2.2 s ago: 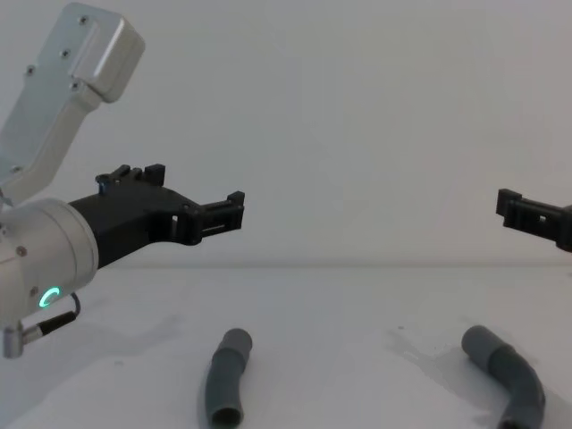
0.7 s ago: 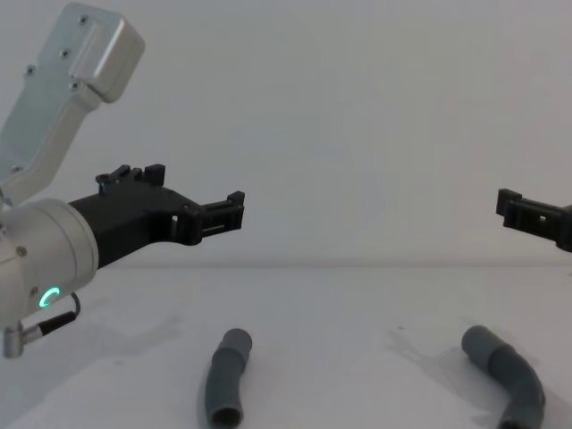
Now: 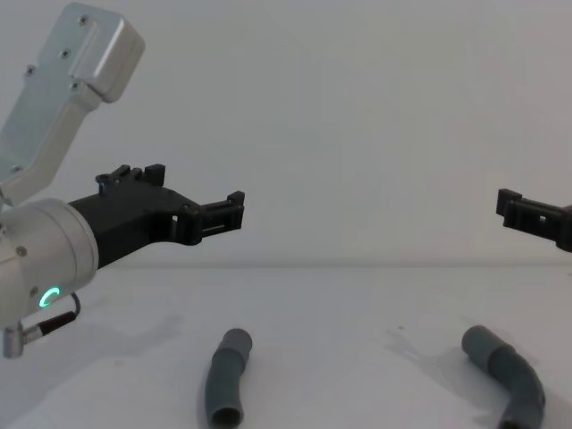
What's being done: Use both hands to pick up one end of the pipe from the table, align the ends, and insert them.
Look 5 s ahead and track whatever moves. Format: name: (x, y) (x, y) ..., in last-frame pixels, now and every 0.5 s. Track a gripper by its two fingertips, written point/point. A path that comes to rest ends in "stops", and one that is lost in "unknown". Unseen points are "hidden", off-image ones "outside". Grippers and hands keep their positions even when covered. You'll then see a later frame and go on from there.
gray pipe with white connector: (227, 373) (227, 373) (227, 373) (227, 373) (227, 373) (227, 373) (230, 373) (238, 373) (248, 373) stops
left gripper: (156, 176)/(237, 206) (159, 176)/(240, 206) (172, 213)/(256, 240) (186, 250)/(273, 274) (186, 285)/(276, 305) (192, 319)/(282, 335) (207, 342)/(294, 358) (222, 353)/(301, 369) (233, 361)/(296, 373) (257, 367)/(276, 371) (258, 367)/(273, 371)

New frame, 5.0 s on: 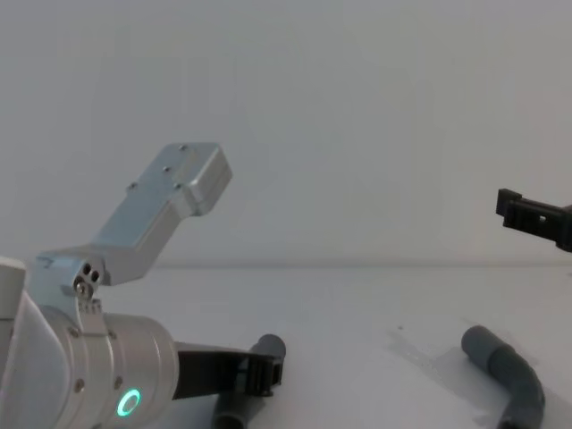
gray pipe with open socket: (513, 374) (513, 374) (513, 374) (513, 374) (513, 374) (513, 374) (513, 374) (513, 374) (513, 374) (504, 376) (498, 379)
right gripper: (506, 203)/(570, 180) (507, 205)/(570, 181) (525, 241)/(570, 219) (516, 278)/(570, 255) (498, 310)/(565, 287) (483, 338)/(554, 314) (476, 361)/(546, 338) (469, 374)/(541, 353) (465, 383)/(537, 362) (470, 386)/(528, 369) (484, 384)/(518, 373)

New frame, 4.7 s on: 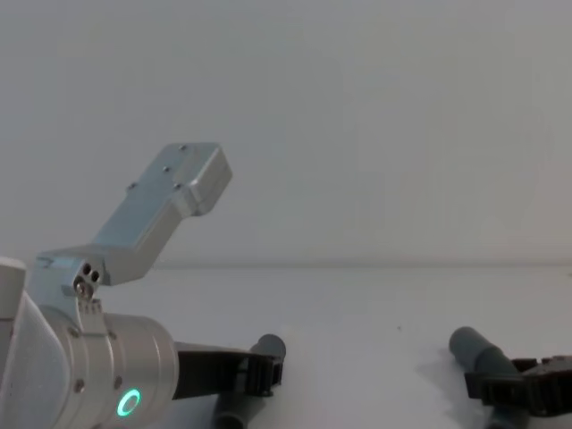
gray pipe with white connector: (249, 376) (249, 376) (249, 376) (249, 376) (247, 372) (236, 349) (224, 326) (220, 304) (243, 283) (263, 269) (278, 270)
gray pipe with open socket: (498, 376) (499, 382) (499, 382) (499, 379) (501, 364) (510, 332) (519, 300) (527, 278) (527, 294) (533, 308) (545, 314)
left gripper: (258, 367)/(273, 371) (258, 367)/(273, 371) (258, 367)/(273, 371) (258, 367)/(273, 371) (255, 362)/(271, 367) (240, 336)/(261, 344) (226, 310)/(251, 322) (218, 284)/(247, 300) (243, 261)/(270, 279) (264, 245)/(290, 265) (278, 244)/(301, 266)
right gripper: (474, 385)/(522, 371) (492, 383)/(515, 374) (492, 383)/(515, 374) (491, 380)/(514, 372) (494, 365)/(516, 355) (511, 339)/(529, 324) (529, 313)/(543, 294) (543, 296)/(554, 272) (545, 315)/(555, 288) (552, 331)/(561, 301) (563, 338)/(570, 307)

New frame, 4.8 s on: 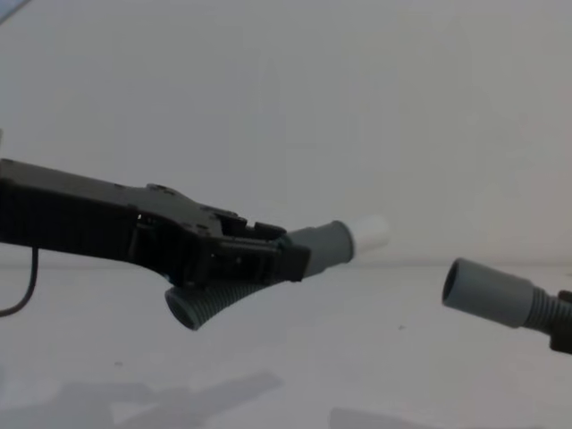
gray pipe with white connector: (273, 267) (284, 274) (295, 280) (302, 287) (287, 300) (284, 303) (287, 304) (291, 306) (295, 308) (297, 311) (299, 315)
gray pipe with open socket: (542, 314) (549, 315) (557, 316) (548, 319) (541, 309) (541, 303) (541, 301) (539, 304) (536, 307) (531, 311) (527, 316)
left gripper: (273, 241)/(298, 264) (284, 248)/(307, 270) (295, 254)/(316, 277) (302, 261)/(323, 284) (291, 275)/(310, 297) (288, 278)/(307, 300) (290, 279)/(308, 301) (294, 281)/(313, 302) (297, 283)/(316, 304) (298, 286)/(317, 308) (299, 290)/(319, 311)
right gripper: (561, 337)/(569, 307) (566, 339)/(570, 308) (570, 341)/(570, 310) (566, 342)/(570, 309) (561, 332)/(570, 300) (561, 327)/(570, 295) (561, 326)/(570, 294) (560, 329)/(569, 296) (557, 332)/(565, 299) (552, 336)/(560, 303) (548, 339)/(555, 306)

